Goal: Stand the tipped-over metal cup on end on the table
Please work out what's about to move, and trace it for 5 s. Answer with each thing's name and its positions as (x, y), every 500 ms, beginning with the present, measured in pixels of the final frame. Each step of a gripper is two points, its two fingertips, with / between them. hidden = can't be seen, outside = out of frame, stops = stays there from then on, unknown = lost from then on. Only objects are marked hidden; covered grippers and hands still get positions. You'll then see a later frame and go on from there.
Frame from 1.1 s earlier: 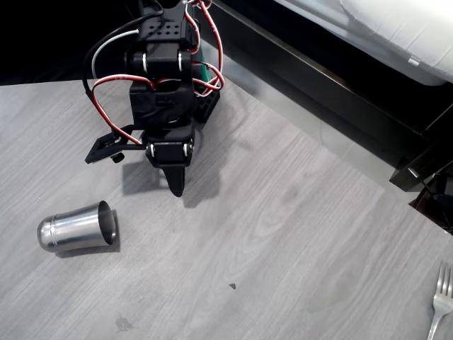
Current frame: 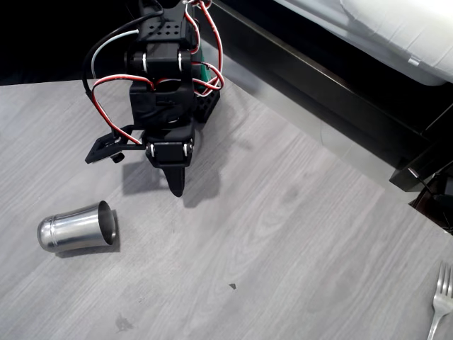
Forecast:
stainless steel cup: (78, 228) (78, 228) (78, 228) (78, 228) (78, 228) (78, 228) (73, 230) (80, 245) (99, 268) (113, 284) (128, 278)
gripper: (179, 197)/(179, 197) (184, 197)/(184, 197) (164, 198)/(164, 198) (36, 208)/(35, 210) (47, 199)/(34, 243) (55, 213)/(47, 259) (63, 223)/(60, 248) (35, 242)/(30, 268) (85, 274)/(112, 282) (84, 280)/(111, 289) (107, 278)/(136, 286)

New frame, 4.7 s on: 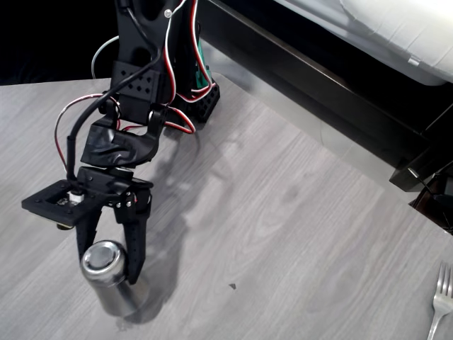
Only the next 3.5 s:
stainless steel cup: (114, 278) (138, 278) (138, 285) (136, 289) stops
gripper: (84, 276)/(111, 286) (113, 279)/(143, 286) (109, 287)/(138, 295) (108, 291)/(139, 300) (96, 297)/(127, 309) (179, 236)/(179, 237) (185, 216)/(185, 216) (184, 197)/(184, 197)

